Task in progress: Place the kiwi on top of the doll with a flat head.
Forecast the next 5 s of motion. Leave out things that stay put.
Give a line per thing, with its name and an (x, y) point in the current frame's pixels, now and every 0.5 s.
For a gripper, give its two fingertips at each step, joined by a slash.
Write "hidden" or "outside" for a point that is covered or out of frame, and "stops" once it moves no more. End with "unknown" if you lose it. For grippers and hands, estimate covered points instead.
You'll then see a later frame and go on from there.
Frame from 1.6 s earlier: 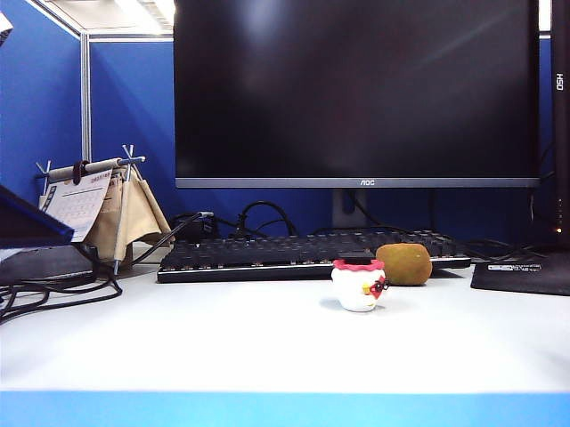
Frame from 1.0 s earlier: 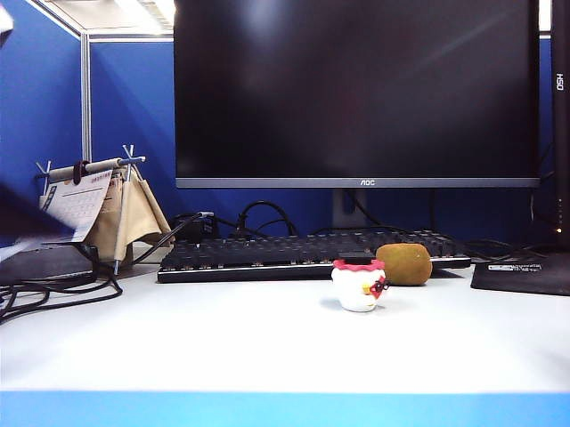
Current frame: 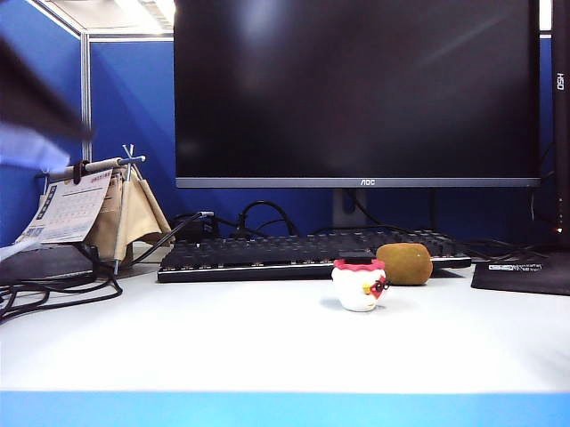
brown kiwi: (403, 264) (403, 264) (403, 264) (399, 264) (394, 264) (390, 263) (391, 263) (387, 256) (379, 186) (366, 107) (339, 132)
robot's left gripper: (79, 168)/(105, 143) (88, 153)/(109, 117) (88, 160)/(104, 117) (84, 169)/(90, 112) (89, 160)/(95, 102) (93, 153)/(99, 95) (93, 154)/(99, 96) (102, 136)/(112, 81) (99, 142)/(110, 89) (97, 145)/(111, 96) (97, 145)/(111, 96)
robot's right gripper: outside outside (439, 20)/(472, 31) (382, 160)/(420, 172) (374, 249)/(418, 255) (369, 268)/(412, 274) (365, 275)/(406, 279) (367, 277)/(406, 281) (358, 203)/(382, 211) (338, 101)/(363, 119) (315, 143)/(343, 157)

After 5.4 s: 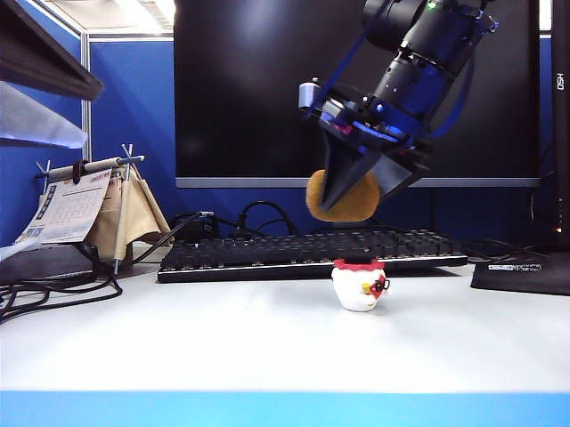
brown kiwi: (343, 196) (350, 216) (360, 226) (362, 216) (362, 217) (364, 228) stops
robot's left gripper: (97, 146)/(110, 96) (97, 145)/(111, 96) (96, 146)/(111, 98) (96, 146)/(110, 102) (97, 144)/(110, 101) (99, 143)/(110, 97) (101, 137)/(112, 91) (103, 134)/(113, 87) (109, 108)/(110, 106) (73, 106)/(74, 104) (55, 204)/(56, 203)
robot's right gripper: (316, 208)/(345, 213) (325, 221)/(354, 223) (336, 246)/(365, 246) (337, 225)/(365, 227) (336, 230)/(365, 233) (339, 246)/(369, 248) (321, 221)/(362, 228) (319, 125)/(359, 138) (404, 0)/(407, 2) (520, 62)/(521, 62) outside

